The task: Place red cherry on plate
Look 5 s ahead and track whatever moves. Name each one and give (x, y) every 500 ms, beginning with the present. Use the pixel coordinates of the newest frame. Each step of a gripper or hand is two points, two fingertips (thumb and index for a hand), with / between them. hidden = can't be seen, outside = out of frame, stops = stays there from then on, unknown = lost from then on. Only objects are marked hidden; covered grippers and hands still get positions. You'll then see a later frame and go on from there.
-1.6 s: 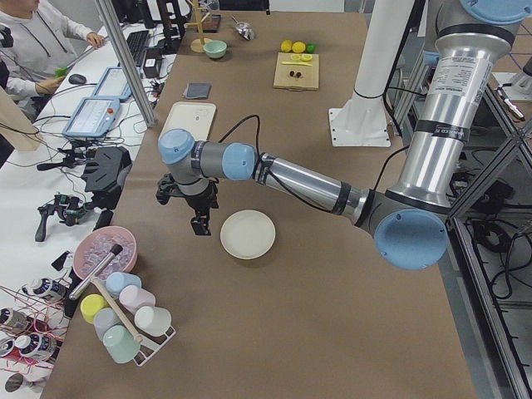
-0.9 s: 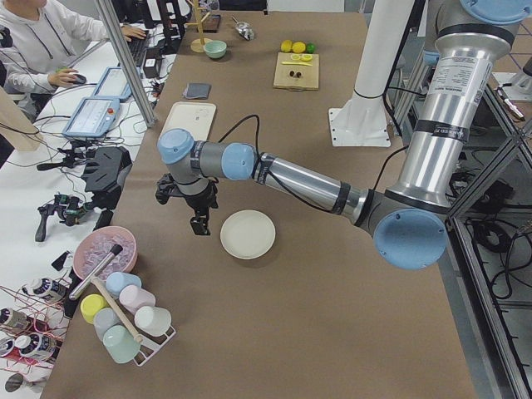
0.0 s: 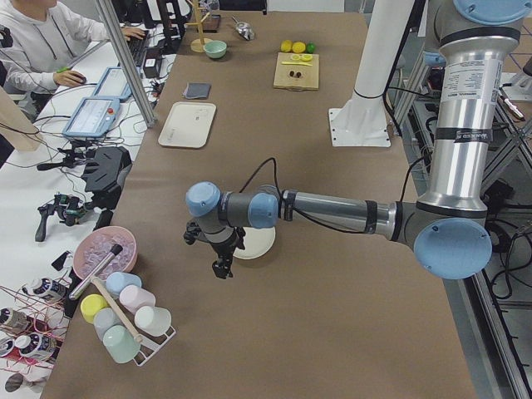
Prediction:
cream round plate: (248, 234) (248, 234) (248, 234) (248, 234) (248, 234) (248, 234) (247, 233) (247, 232) (247, 230) (241, 208) (235, 182)
left gripper: (222, 278)/(231, 276) (225, 277)/(234, 274) (228, 276)/(236, 272) (230, 277)/(237, 273) (231, 278)/(238, 274) (232, 280)/(239, 275) (233, 276)/(239, 271) (233, 270)/(238, 266) (233, 265)/(238, 262) (232, 237)/(236, 233) (231, 206)/(235, 202)
human hand on the right: (130, 38)/(144, 36) (130, 38)/(143, 34) (129, 37)/(142, 33) (126, 39)/(136, 35) (121, 41)/(128, 40) (116, 44)/(120, 44) (100, 34)/(102, 33) (81, 20)/(80, 18) (62, 6)/(59, 3) (63, 6)/(61, 2) (67, 7)/(67, 2)

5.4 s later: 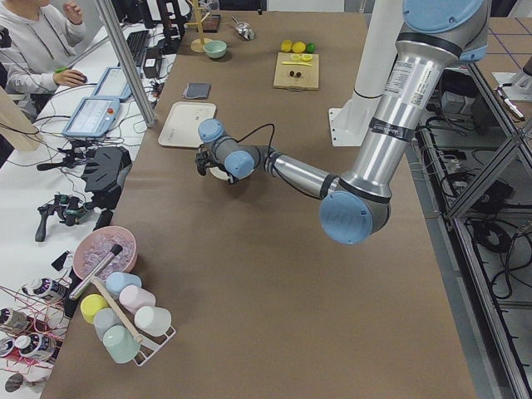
cream round plate: (230, 165) (240, 150) (250, 136) (257, 126) (259, 123) stops
left gripper: (230, 184)/(234, 180) (240, 167)/(243, 164) (249, 151)/(253, 148) (256, 140)/(259, 137) (258, 137)/(261, 135) (258, 137)/(261, 135) (241, 160)/(245, 158) (226, 186)/(232, 185) (217, 221)/(224, 220) (207, 256)/(216, 254) (205, 266)/(214, 264)
right gripper: (259, 15)/(262, 15) (259, 16)/(262, 16) (259, 16)/(262, 16) (259, 17)/(262, 17) (259, 17)/(261, 17) (258, 17)/(261, 17) (258, 18)/(261, 18) (258, 19)/(261, 18) (259, 20)/(261, 19) (259, 21)/(262, 20) (258, 28)/(261, 27)
human hand on the left: (81, 84)/(86, 78) (80, 84)/(86, 78) (80, 84)/(86, 78) (80, 84)/(86, 78) (80, 84)/(86, 78) (80, 84)/(86, 78) (79, 84)/(85, 78) (80, 84)/(86, 78) (84, 82)/(90, 77) (87, 81)/(94, 76) (75, 64)/(79, 64)
human hand on the right: (69, 8)/(71, 3) (77, 17)/(80, 13) (85, 26)/(89, 24) (91, 32)/(97, 31) (96, 34)/(101, 33) (100, 37)/(105, 36) (99, 40)/(105, 39) (98, 42)/(104, 41) stops

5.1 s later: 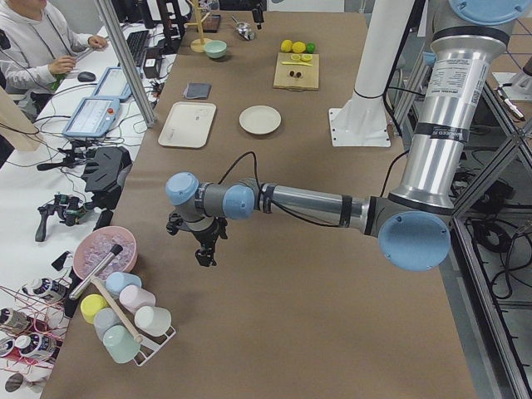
dark red cherry: (292, 74) (292, 74) (292, 74) (292, 74) (292, 74) (292, 74) (292, 74) (289, 74) (283, 75) (278, 75) (268, 82)
dark red cherry: (298, 75) (298, 75) (298, 75) (298, 75) (298, 75) (298, 75) (298, 75) (295, 75) (291, 76) (286, 77) (276, 85)
left gripper: (205, 266)/(214, 264) (206, 259)/(215, 258) (207, 252)/(216, 251) stops
right gripper: (258, 29)/(261, 28) (268, 44)/(271, 43) (278, 59)/(281, 57) (283, 66)/(286, 64) (286, 70)/(289, 68) (289, 75)/(292, 72) (289, 76)/(293, 73) (286, 76)/(290, 73) (281, 76)/(285, 74) (277, 77)/(280, 74) (266, 84)/(269, 81)
human hand on the left: (72, 61)/(76, 62) (73, 61)/(76, 64) (73, 62)/(76, 65) (73, 62)/(76, 66) (73, 62)/(76, 66) (73, 62)/(76, 66) (73, 62)/(76, 66) (72, 64)/(75, 67) (69, 67)/(73, 70) stops
human hand on the right: (100, 45)/(106, 45) (100, 45)/(106, 45) (100, 45)/(106, 45) (100, 45)/(106, 45) (100, 45)/(106, 45) (100, 45)/(106, 45) (100, 45)/(106, 45) (94, 48)/(100, 49) (84, 52)/(89, 55) (74, 57)/(78, 61) (74, 57)/(78, 61)

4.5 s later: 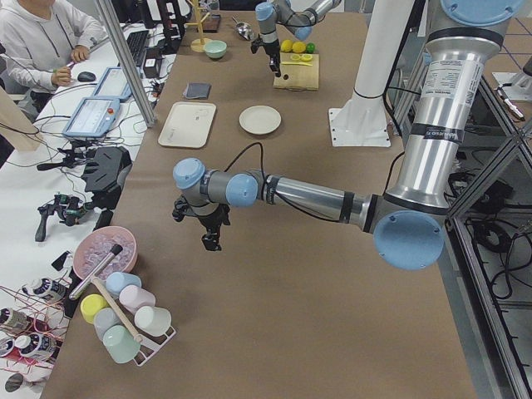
dark red cherry: (278, 75) (268, 82) (258, 89) (259, 98) (265, 108) (267, 113) stops
dark red cherry: (286, 76) (276, 84) (266, 92) (267, 101) (272, 111) (274, 116) stops
left gripper: (211, 251)/(219, 249) (211, 251)/(220, 250) (211, 251)/(220, 250) (211, 251)/(220, 250) (211, 250)/(220, 249) (211, 250)/(220, 249) (211, 251)/(220, 250) (212, 251)/(221, 250) (210, 255)/(219, 253) (205, 264)/(214, 262) (203, 271)/(213, 269)
right gripper: (277, 76)/(280, 74) (266, 84)/(270, 81) (256, 91)/(259, 88) (257, 100)/(260, 97) (263, 110)/(266, 107) (260, 102)/(265, 97) (252, 86)/(259, 77) (249, 64)/(255, 54) (251, 43)/(256, 36) (255, 25)/(259, 23) (258, 19)/(261, 18)

